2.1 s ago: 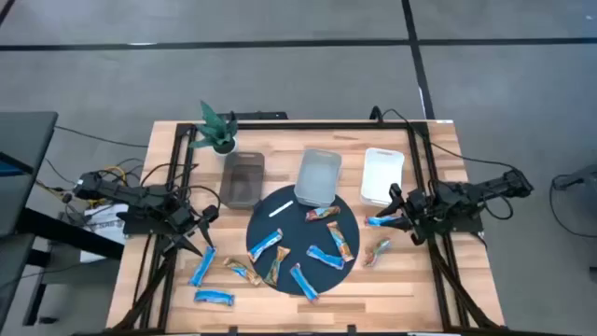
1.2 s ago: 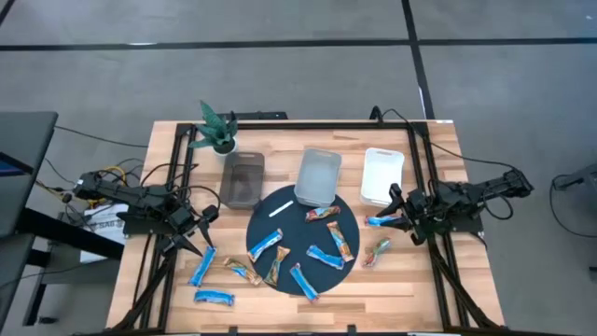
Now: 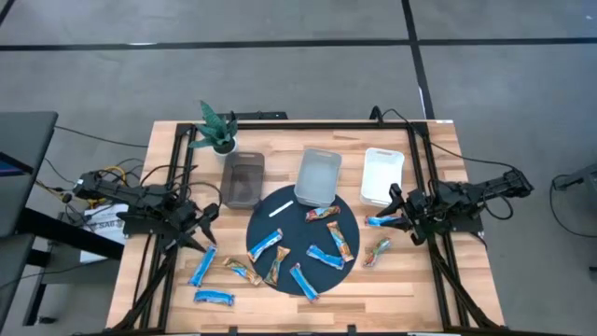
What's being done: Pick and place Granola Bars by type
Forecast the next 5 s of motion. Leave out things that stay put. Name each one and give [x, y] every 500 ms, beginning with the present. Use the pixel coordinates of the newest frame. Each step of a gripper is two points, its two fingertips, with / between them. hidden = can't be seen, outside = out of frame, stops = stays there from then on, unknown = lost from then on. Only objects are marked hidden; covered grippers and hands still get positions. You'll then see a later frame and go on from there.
blue granola bar: [265, 245] [265, 245] [265, 245] [265, 245] [265, 245] [266, 244] [270, 242] [263, 207] [246, 168] [233, 162] hidden
robot's left gripper: [217, 243]/[208, 250] [232, 212]/[229, 217] [242, 205]/[244, 211] [259, 232]/[264, 240] [259, 238]/[265, 247] [259, 240]/[264, 250] [260, 246]/[261, 248] [275, 222]/[276, 223] [234, 167]/[235, 167] [236, 170]/[238, 171] [237, 171]/[244, 175]

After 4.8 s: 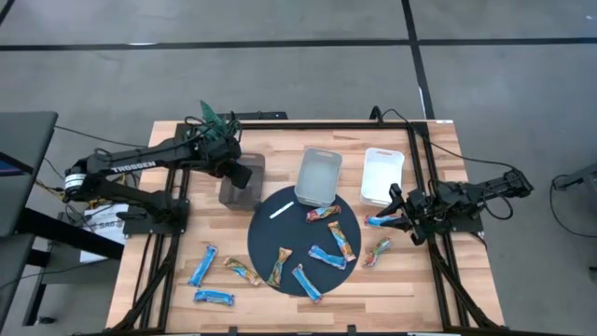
brown and green granola bar: [243, 272] [243, 272] [243, 272] [243, 272] [243, 272] [242, 272] [238, 272] hidden [230, 149] [238, 159] hidden
robot's left gripper: [235, 169]/[240, 172] [259, 188]/[262, 194] [249, 240]/[247, 249] [244, 259]/[242, 267] [245, 262]/[242, 270] [245, 271]/[242, 279] [244, 274]/[243, 278] [247, 233]/[248, 236] [237, 163]/[240, 164] [237, 157]/[242, 160] [256, 178]/[260, 185]

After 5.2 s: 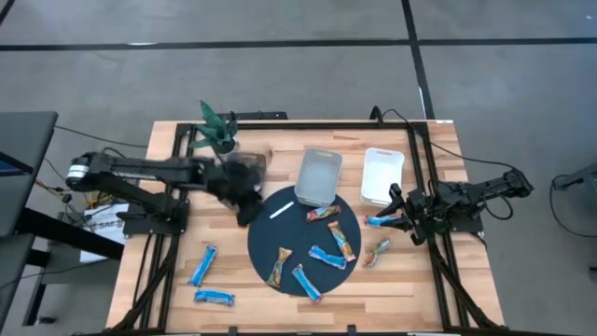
brown and green granola bar: [279, 267] [279, 267] [279, 267] [279, 267] [278, 266] hidden hidden [248, 180] [250, 186] stops
robot's left gripper: [265, 203]/[268, 211] [274, 245]/[280, 250] [275, 256]/[281, 260] [275, 261]/[282, 266] [278, 263]/[279, 264] [266, 205]/[266, 205] [239, 168]/[241, 169] [240, 164]/[246, 167] [279, 171]/[282, 178] [303, 202]/[302, 210] [314, 203]/[313, 211]

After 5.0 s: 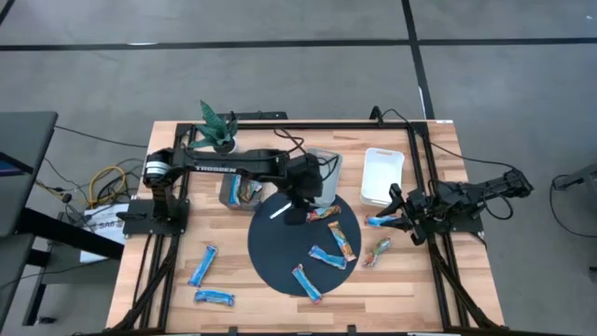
orange and blue granola bar: [341, 241] [341, 241] [341, 241] [341, 241] [341, 241] [341, 241] [341, 241] [341, 241] [337, 241] [315, 226] [286, 188]
robot's left gripper: [314, 203]/[313, 211] [305, 207]/[306, 215] [286, 206]/[288, 213] [260, 195]/[262, 200] [261, 200]/[262, 205] [262, 203]/[263, 208] [262, 204]/[263, 208] [263, 204]/[264, 208] [263, 204]/[264, 208] [263, 203]/[264, 208] [244, 185]/[245, 189]
robot's right gripper: [379, 224]/[376, 217] [380, 219]/[377, 213] [380, 212]/[376, 205] [357, 218]/[357, 210] [339, 224]/[339, 217] [344, 231]/[348, 227] [342, 238]/[347, 232] [337, 241]/[345, 233] [334, 237]/[335, 236] [307, 222]/[307, 222] [281, 180]/[281, 180]

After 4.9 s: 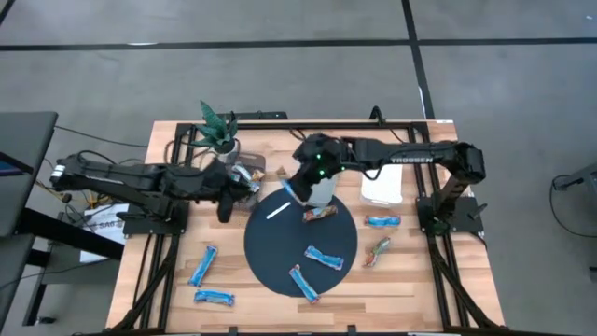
orange and blue granola bar: [291, 189] [264, 188] [259, 187] [255, 189] [258, 186] [261, 185] [261, 184] [253, 183] [245, 178] [246, 184] [247, 190]
robot's left gripper: [251, 188]/[252, 192] [238, 181]/[240, 185] [247, 171]/[249, 174] [254, 169]/[256, 172] [251, 171]/[254, 174] [250, 164]/[255, 170] [253, 167]/[253, 167] [246, 169]/[246, 169] [235, 162]/[237, 163] [242, 164]/[247, 169] [268, 187]/[270, 194]
robot's right gripper: [288, 183]/[288, 183] [261, 181]/[261, 181] [259, 177]/[259, 177] [257, 177]/[257, 177] [257, 175]/[257, 175] [257, 175]/[257, 175] [257, 175]/[257, 175] [265, 175]/[266, 173] [289, 177]/[290, 170] [316, 198]/[316, 191] [357, 222]/[357, 215]

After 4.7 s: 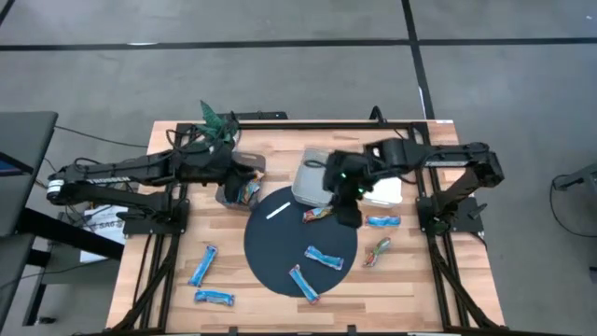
robot's left gripper: [255, 171]/[258, 177] [278, 192]/[279, 200] [284, 187]/[285, 195] stops
robot's right gripper: [333, 211]/[333, 204] [373, 221]/[375, 215] [379, 225]/[381, 218] [375, 226]/[377, 220] [379, 225]/[381, 220] [374, 215]/[374, 214] [378, 219]/[378, 219] [380, 221]/[385, 211] [377, 221]/[383, 209] [373, 217]/[378, 207] [376, 215]/[377, 213]

